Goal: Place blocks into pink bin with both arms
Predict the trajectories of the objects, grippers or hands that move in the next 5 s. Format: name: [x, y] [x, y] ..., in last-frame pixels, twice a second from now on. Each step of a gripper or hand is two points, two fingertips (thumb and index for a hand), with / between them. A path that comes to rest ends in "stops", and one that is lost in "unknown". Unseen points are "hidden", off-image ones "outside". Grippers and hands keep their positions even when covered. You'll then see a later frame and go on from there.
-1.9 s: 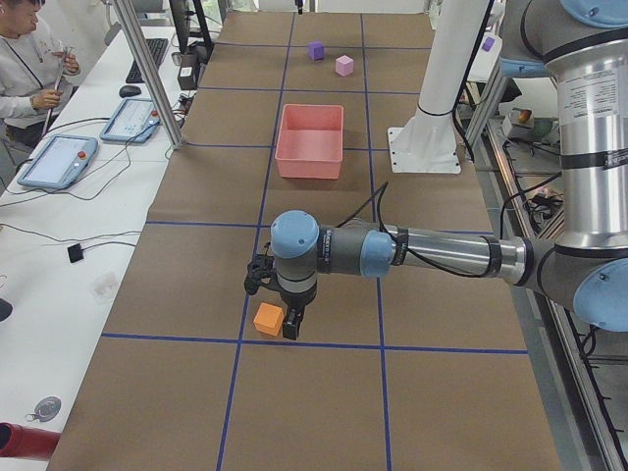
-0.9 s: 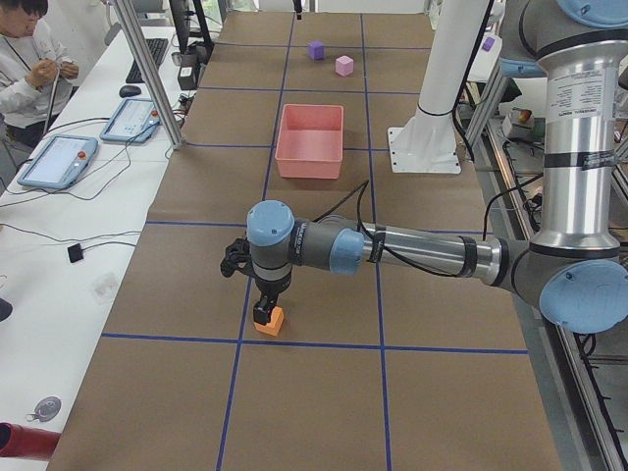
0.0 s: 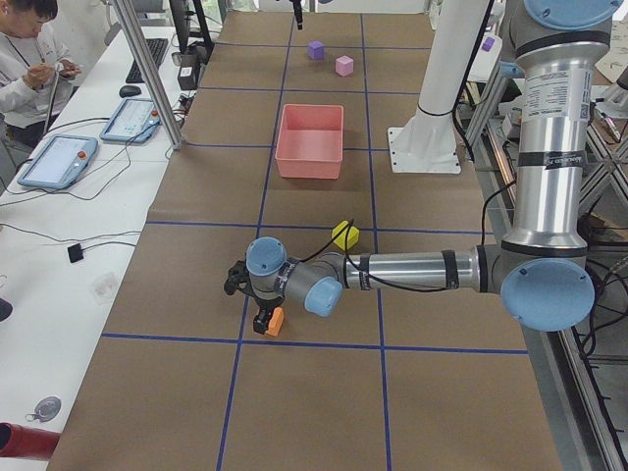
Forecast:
orange block: [269, 319] [269, 319] [267, 307] [265, 292] [272, 226] [283, 177] [301, 147] hidden hidden [300, 141] [300, 141]
human hand (as seen in image) on the left: [52, 66]/[56, 70] [53, 65]/[58, 68] [53, 66]/[58, 70] [54, 68]/[58, 71] [55, 64]/[59, 68] [58, 65]/[63, 69] [66, 71]/[70, 75] [65, 72]/[69, 77] [54, 86]/[57, 93] [22, 152]/[19, 162] [25, 162]/[21, 169]
human hand (as seen in image) on the right: [63, 65]/[60, 72] [66, 67]/[64, 72] [64, 65]/[61, 70] [61, 64]/[58, 68] [59, 59]/[57, 65] [59, 58]/[57, 64] [61, 60]/[59, 65] [60, 63]/[62, 69] [60, 67]/[64, 72] [67, 67]/[63, 71] [82, 59]/[78, 63]
robot's left gripper: [264, 327]/[277, 299] [261, 328]/[274, 301] [265, 329]/[277, 305] [261, 302]/[270, 285] [266, 240]/[270, 223] [286, 176]/[286, 160] [303, 141]/[302, 127] [307, 159]/[307, 138] [287, 221]/[297, 199] [266, 274]/[282, 249] [264, 283]/[280, 257]
robot's right gripper: [300, 29]/[298, 20] [300, 29]/[298, 20] [300, 29]/[298, 20] [301, 29]/[299, 20] [301, 30]/[298, 21] [301, 30]/[298, 21] [300, 31]/[297, 22] [304, 34]/[299, 26] [317, 39]/[309, 33] [335, 50]/[326, 44] [343, 61]/[334, 54]

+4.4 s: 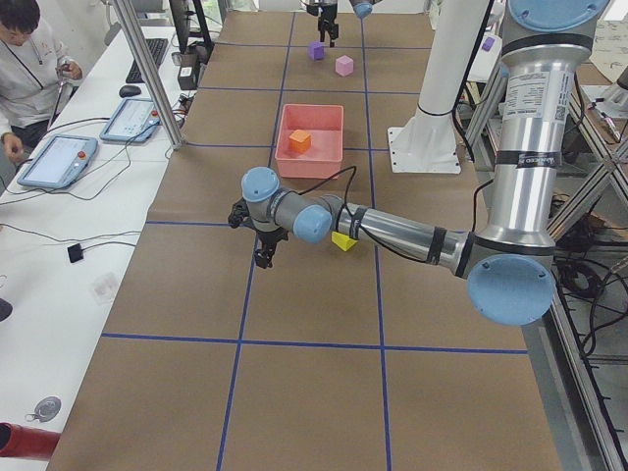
pink block: [344, 66] [344, 66] [341, 68] [337, 71] [333, 73] [323, 93] [314, 113] [307, 127] stops
human hand (as seen in image) on the left: [22, 150]/[19, 161] [24, 162]/[20, 169] [25, 156]/[22, 163] [26, 148]/[24, 156] [26, 141]/[26, 149] [23, 99]/[22, 103] [20, 57]/[18, 56] [21, 34]/[17, 30] [28, 56]/[24, 55] [28, 68]/[27, 70] [27, 80]/[29, 85]
human hand (as seen in image) on the right: [65, 68]/[61, 72] [80, 59]/[76, 64] [85, 54]/[83, 59] [88, 49]/[88, 55] [91, 43]/[94, 50] [94, 42]/[96, 49] [97, 42]/[97, 49] [99, 40]/[98, 47] stops
robot's left gripper: [268, 270]/[283, 245] [264, 283]/[280, 257] [264, 283]/[280, 258] [264, 283]/[280, 258] [264, 284]/[280, 259] [265, 284]/[280, 259] [264, 281]/[278, 254] [265, 272]/[277, 246] [273, 256]/[284, 231] [293, 238]/[307, 218] [316, 236]/[332, 218]
robot's right gripper: [333, 48]/[324, 43] [343, 59]/[333, 53] [348, 67]/[338, 59] [349, 71]/[342, 66] [335, 77]/[329, 73] [310, 84]/[307, 80] [303, 98]/[302, 93] [313, 107]/[314, 96] [317, 101]/[316, 89] [302, 76]/[298, 65] [297, 56]/[290, 46]

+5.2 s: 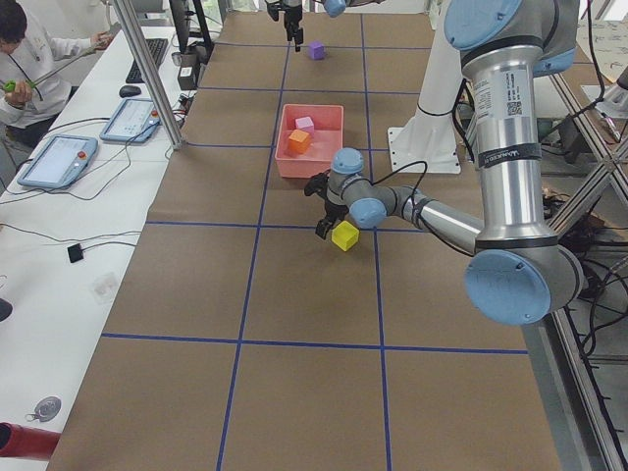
yellow block: [345, 235] [345, 235] [345, 235] [345, 235] [344, 229] [340, 203] [336, 176] [328, 139] [327, 136] [329, 144] [330, 145]
human hand (as seen in image) on the left: [27, 86]/[30, 92] [28, 88]/[33, 94] [32, 83]/[37, 89] [35, 77]/[40, 83] [37, 71]/[43, 77] [37, 67]/[43, 71] [36, 62]/[43, 66] [36, 60]/[43, 64] [38, 62]/[45, 66] [40, 64]/[47, 68] [36, 94]/[39, 100]
human hand (as seen in image) on the right: [102, 36]/[100, 43] [93, 25]/[96, 32] [95, 28]/[97, 34] [98, 31]/[98, 38] [100, 35]/[100, 41] [101, 43]/[102, 45] [101, 52]/[104, 48] [98, 56]/[102, 53] [95, 58]/[99, 55] [93, 59]/[96, 57] [86, 53]/[90, 54]
robot's left gripper: [323, 238]/[340, 221] [331, 240]/[348, 224] [336, 241]/[353, 226] [340, 246]/[356, 231] [340, 245]/[355, 232] [345, 228]/[355, 217] [335, 187]/[343, 175] [327, 143]/[331, 132] [317, 136]/[320, 118] [305, 146]/[312, 128] [304, 148]/[311, 129]
robot's right gripper: [297, 51]/[290, 41] [298, 49]/[290, 39] [298, 49]/[290, 39] [298, 50]/[291, 39] [299, 50]/[291, 39] [300, 47]/[292, 37] [305, 41]/[295, 31] [310, 42]/[300, 34] [317, 41]/[307, 33] stops

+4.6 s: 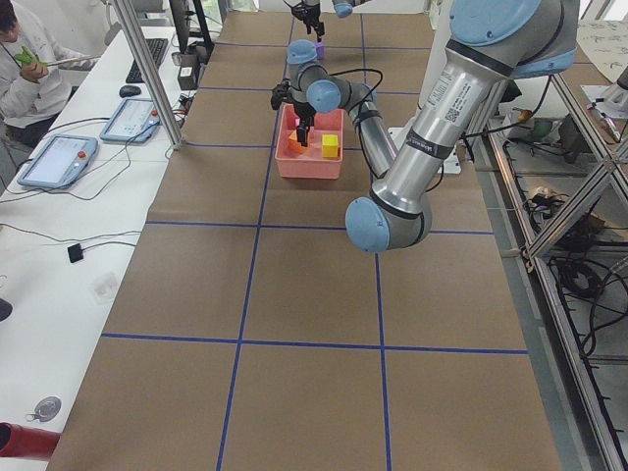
purple block: [316, 50] [316, 50] [316, 50] [316, 50] [316, 50] [315, 50] [315, 51] [314, 52] [308, 57] [301, 63] [296, 79]
human hand (as seen in image) on the left: [40, 65]/[47, 69] [35, 98]/[38, 105] [30, 131]/[28, 141] [27, 154]/[23, 165] [29, 153]/[26, 163] [31, 153]/[27, 161] [32, 152]/[28, 160] [34, 151]/[29, 159] [37, 146]/[33, 154] [40, 139]/[39, 147] [43, 133]/[43, 141]
human hand (as seen in image) on the right: [92, 59]/[96, 57] [85, 52]/[89, 54] [78, 46]/[82, 50] [74, 42]/[78, 48] [74, 43]/[78, 49] [75, 45]/[78, 51] [76, 48]/[78, 54] [76, 50]/[78, 56] [71, 51]/[72, 58] [64, 52]/[64, 58] [62, 53]/[61, 59]
robot's left gripper: [305, 147]/[312, 128] [304, 148]/[311, 129] [304, 149]/[311, 130] [304, 149]/[311, 131] [305, 150]/[311, 131] [305, 152]/[312, 133] [305, 153]/[312, 135] [304, 155]/[311, 136] [286, 182]/[298, 163] [265, 231]/[281, 211] [266, 297]/[278, 271]
robot's right gripper: [319, 41]/[310, 34] [320, 42]/[311, 35] [319, 44]/[311, 36] [318, 48]/[311, 40] [317, 48]/[310, 41] [318, 48]/[310, 40] [321, 51]/[312, 44] [320, 54]/[314, 48] [305, 55]/[300, 50] [295, 61]/[294, 56] [299, 83]/[300, 78]

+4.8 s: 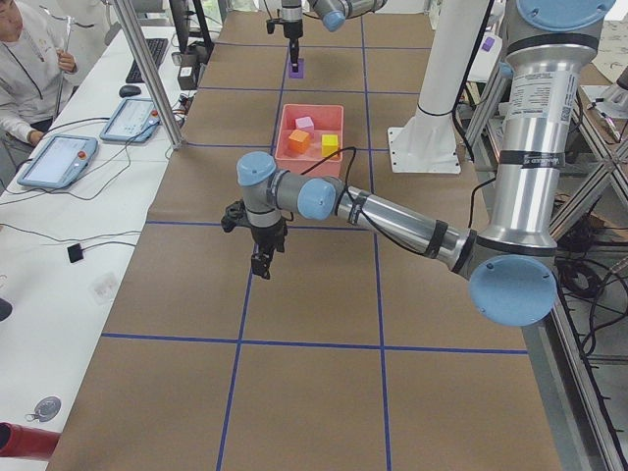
purple block: [295, 68] [298, 101] [300, 134] [301, 157] [298, 158] stops
human hand (as seen in image) on the left: [42, 134]/[42, 142] [45, 131]/[44, 139] [48, 129]/[46, 136] [50, 127]/[47, 133] [50, 127]/[47, 133] [50, 127]/[47, 133] [45, 85]/[41, 84] [39, 48]/[33, 41] [33, 37]/[27, 29] [26, 25]/[21, 16] [28, 30]/[23, 22]
human hand (as seen in image) on the right: [59, 52]/[59, 59] [67, 54]/[67, 60] [75, 56]/[74, 62] [80, 58]/[79, 63] stops
robot's left gripper: [266, 283]/[280, 258] [265, 306]/[277, 279] [265, 307]/[277, 280] [265, 307]/[277, 280] [270, 309]/[281, 281] [277, 328]/[290, 297] [291, 351]/[304, 317] [298, 345]/[309, 310] [294, 341]/[306, 307] stops
robot's right gripper: [296, 74]/[296, 69] [304, 102]/[307, 96] [310, 131]/[313, 123] [311, 140]/[316, 127] [291, 122]/[294, 109] [271, 86]/[271, 74] [266, 49]/[263, 39] [278, 25]/[275, 16] [297, 12]/[296, 4] [316, 8]/outside [318, 7]/outside

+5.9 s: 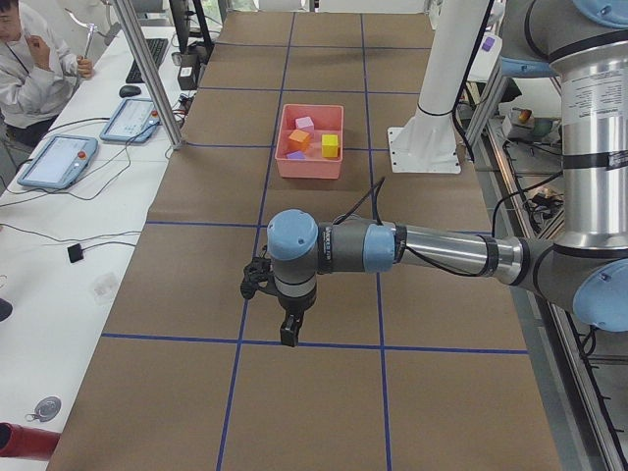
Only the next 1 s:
human hand (as seen in image) on the left: [33, 42]/[27, 36] [42, 88]/[37, 89] [49, 128]/[46, 134]

